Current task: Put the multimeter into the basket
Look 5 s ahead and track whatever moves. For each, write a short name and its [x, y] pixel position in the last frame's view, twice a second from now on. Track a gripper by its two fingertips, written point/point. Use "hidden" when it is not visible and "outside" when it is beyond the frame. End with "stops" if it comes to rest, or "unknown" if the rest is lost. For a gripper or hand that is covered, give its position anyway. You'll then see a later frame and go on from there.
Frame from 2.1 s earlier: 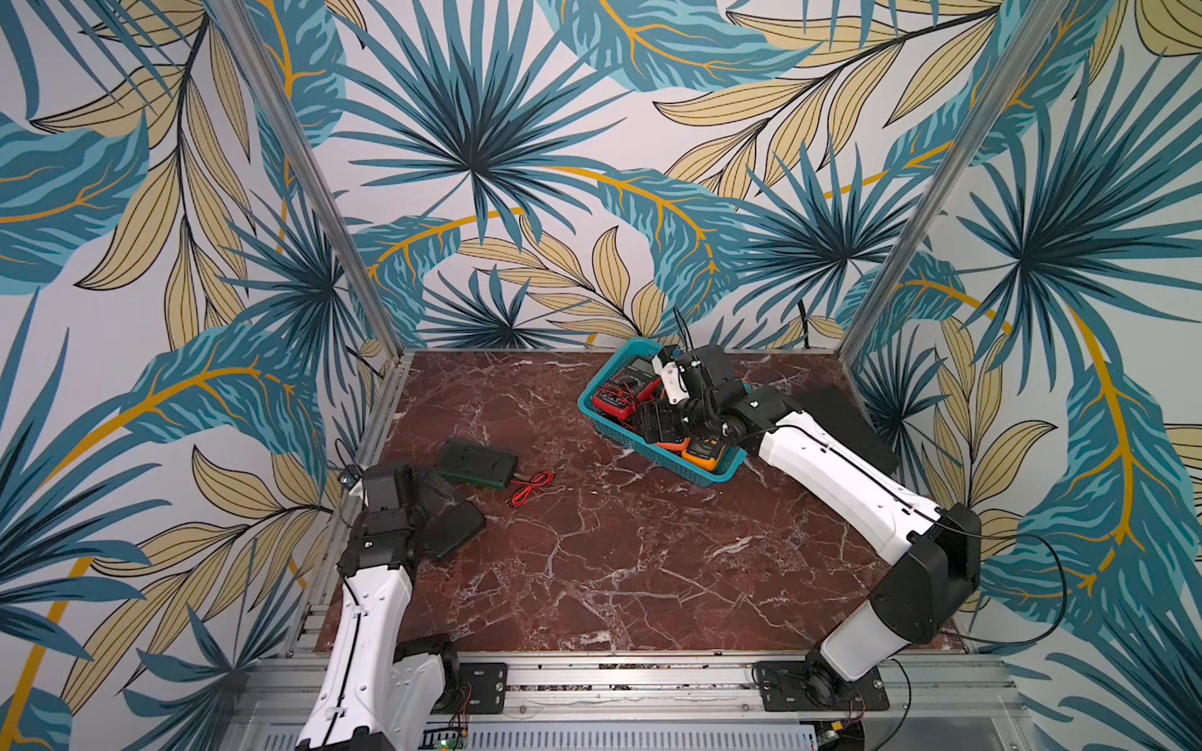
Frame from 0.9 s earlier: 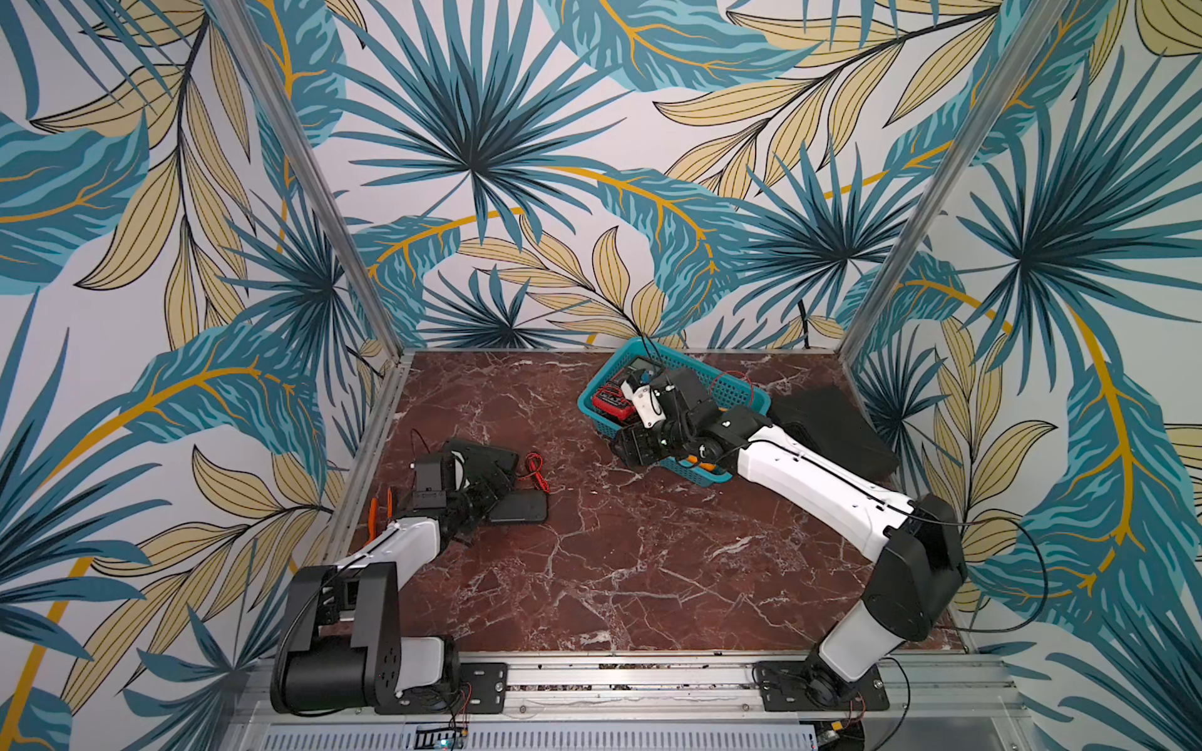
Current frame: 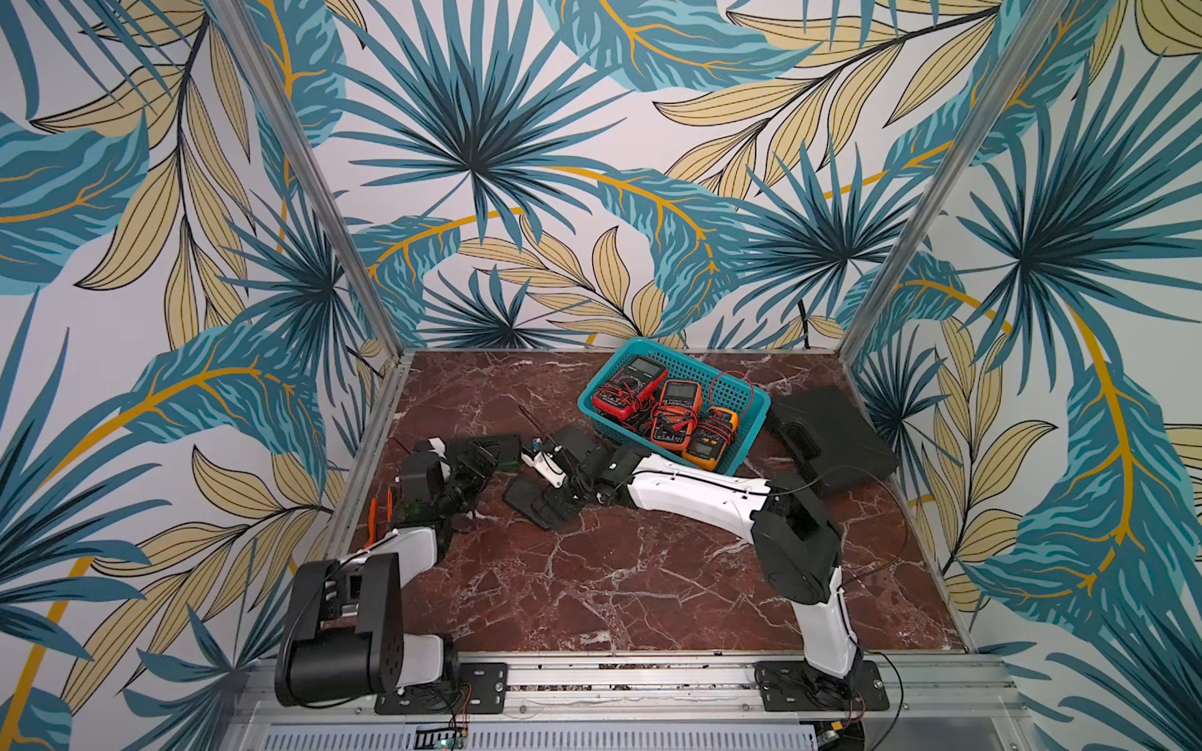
small black multimeter: [535, 503] [532, 507] [535, 500] [562, 461] [615, 403] [638, 371] [633, 364] [633, 364] [631, 370] [648, 387] [679, 410]
robot's left gripper: [484, 475]/[499, 443] [431, 488]/[455, 451] [420, 506]/[449, 467] [440, 482]/[472, 454] [540, 433]/[571, 437] [609, 397]/[627, 420] [631, 380]/[643, 403] [643, 378]/[650, 395] [645, 385]/[653, 393] [636, 380]/[664, 385] [676, 416]/[708, 427]
robot's right gripper: [536, 512]/[566, 478] [517, 519]/[544, 479] [519, 509]/[537, 481] [545, 460]/[573, 437] [624, 396]/[649, 393] [632, 359]/[635, 359] [631, 355]/[628, 357] [630, 359]/[628, 359] [630, 367]/[637, 364] [702, 360]/[743, 366] [771, 387]/[827, 400]

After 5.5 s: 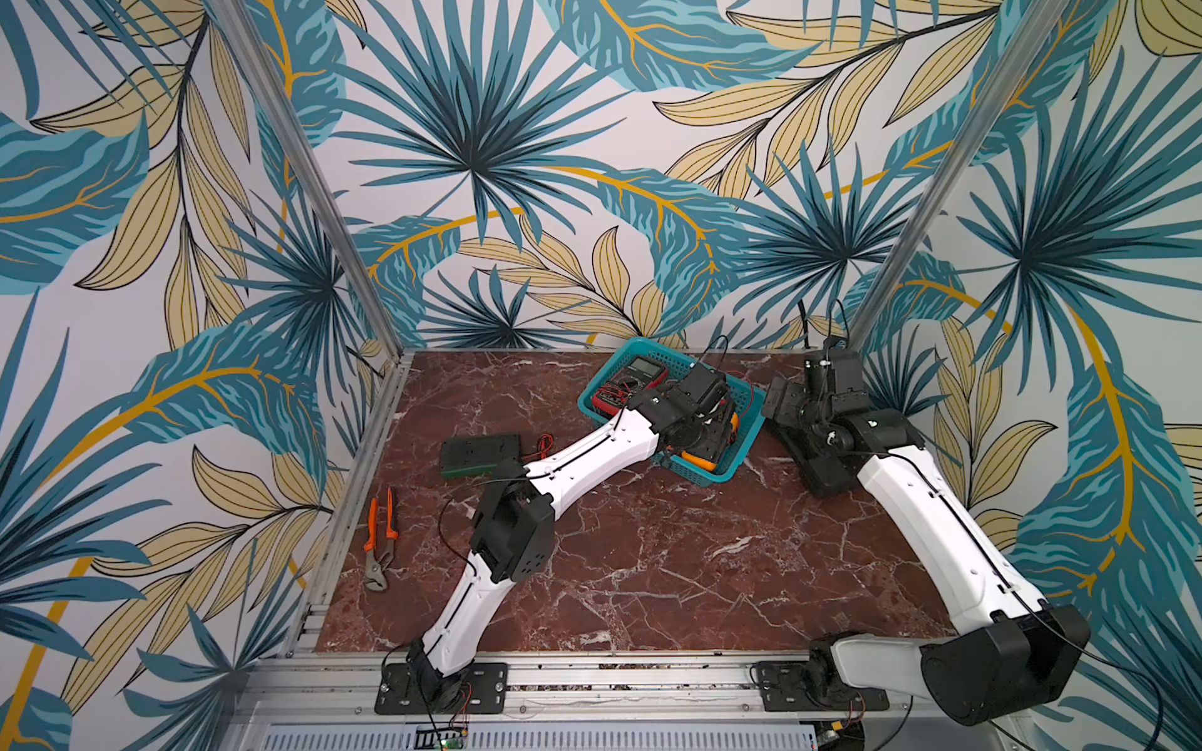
dark green multimeter: [481, 454] [481, 454] [481, 454] [481, 454] [481, 454] [481, 454] [493, 455] [535, 462] [556, 467] stops
robot's left gripper: [691, 432]/[722, 445] [690, 441]/[721, 454] [677, 438]/[720, 455] [670, 426]/[716, 444] [509, 414]/[558, 414] [440, 436]/[482, 419] [456, 439]/[492, 418] [531, 434]/[563, 418] [500, 444]/[536, 426] [510, 482]/[541, 466] [520, 479]/[543, 467]
robot's right gripper: [774, 393]/[828, 406] [769, 395]/[823, 408] [765, 396]/[817, 408] [763, 397]/[816, 408] [755, 393]/[806, 404] [727, 402]/[777, 408] [683, 412]/[732, 408] [625, 440]/[668, 424] [575, 460]/[609, 437] [556, 467]/[588, 443] [553, 474]/[583, 450]

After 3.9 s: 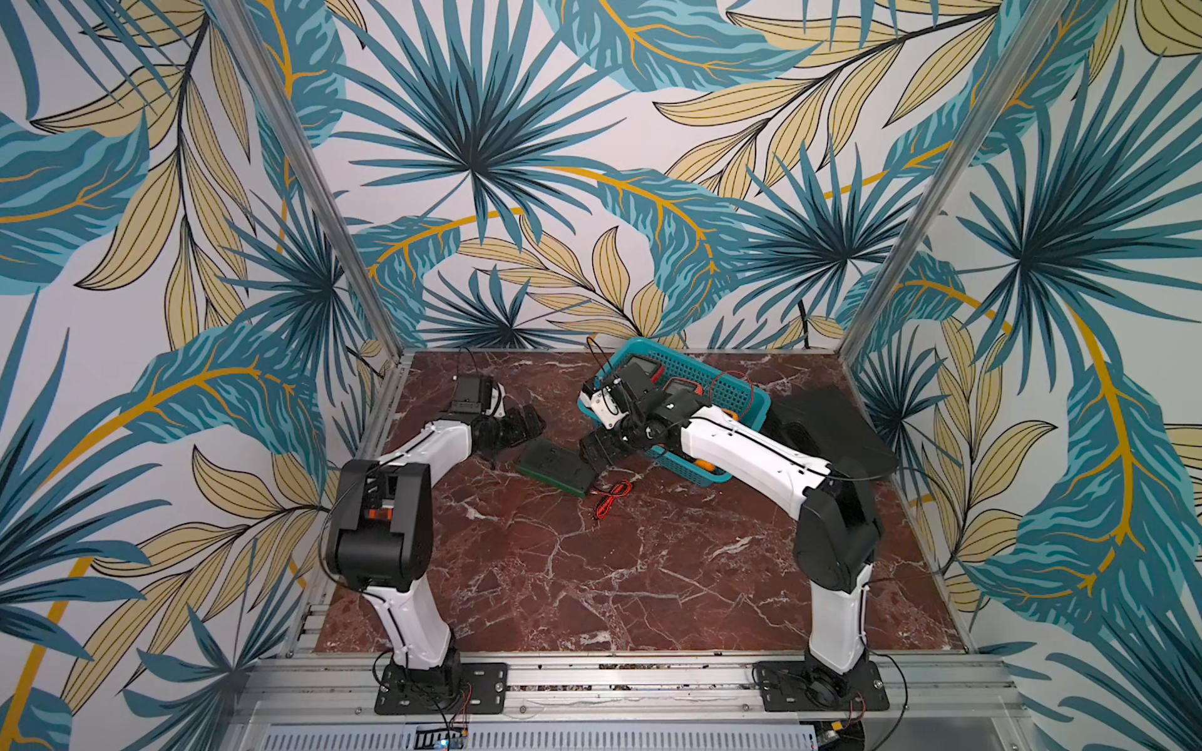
dark green multimeter: [556, 467] [559, 467] [562, 467] [554, 471] [546, 471] [561, 468] [588, 467] [601, 473] [578, 498] [572, 512] [576, 516]
robot's left gripper: [509, 442]/[544, 424] [506, 483]/[538, 467] [520, 479]/[544, 467] [518, 479]/[535, 471] [517, 496]/[529, 490] [520, 487]/[531, 481] [539, 488]/[549, 482] [492, 480]/[510, 469] [472, 484]/[496, 470] [456, 494]/[498, 471] [442, 494]/[486, 469]
robot's right gripper: [581, 457]/[615, 435] [558, 466]/[590, 442] [553, 474]/[584, 450] [548, 495]/[580, 478] [540, 496]/[572, 492] [548, 482]/[563, 481] [573, 486]/[586, 481] [624, 498]/[635, 489] [587, 527]/[602, 512] [553, 538]/[591, 504] [557, 515]/[596, 488]

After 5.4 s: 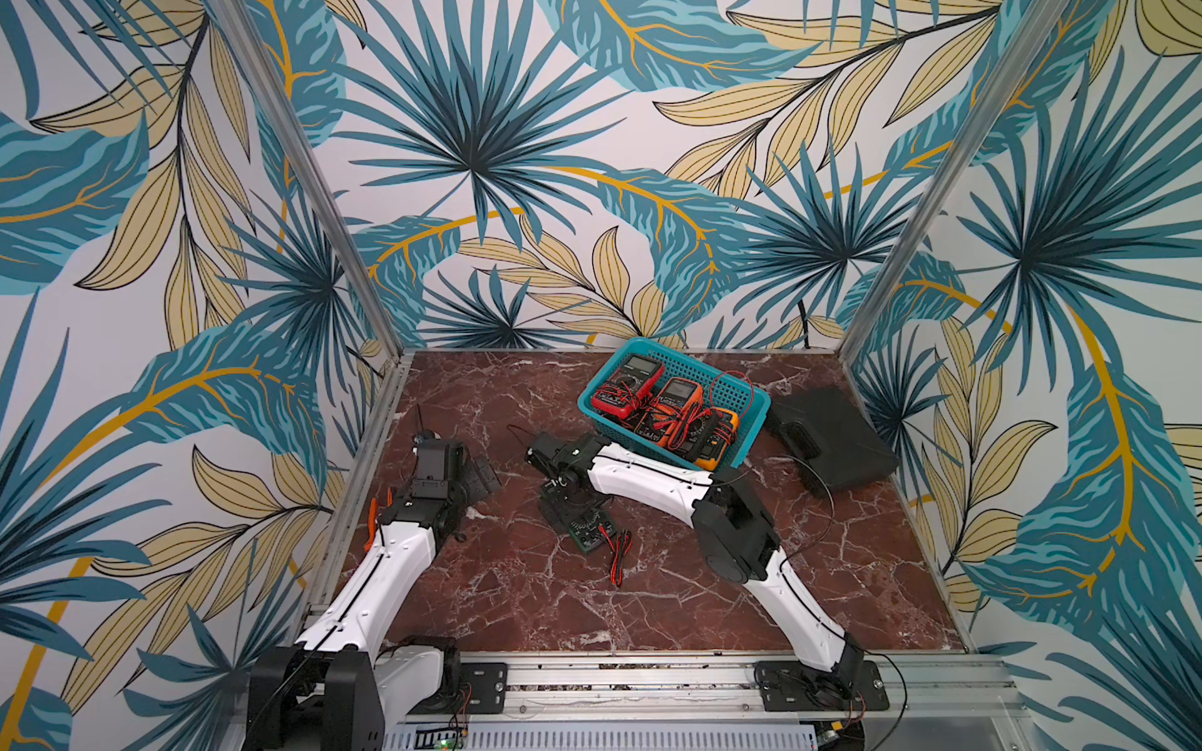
dark green multimeter: [577, 516] [577, 518] [590, 406] [646, 358] [687, 344] [675, 374] [672, 384] stops
robot's left gripper: [442, 494]/[486, 469] [441, 492]/[484, 465] [438, 484]/[481, 457] [459, 477]/[499, 454] [486, 471]/[526, 453] [514, 475]/[552, 461] [518, 468]/[556, 455] [515, 468]/[554, 454] [470, 457]/[517, 443] [421, 476]/[473, 463] [426, 468]/[475, 462]
robot's right gripper: [558, 524]/[593, 497] [560, 524]/[592, 502] [574, 403]/[621, 390] [653, 333]/[697, 336] [662, 346]/[702, 356] [659, 372]/[695, 382] [657, 379]/[696, 391] [655, 372]/[700, 383] [705, 386]/[759, 395] [773, 465]/[829, 473] [776, 465]/[827, 475]

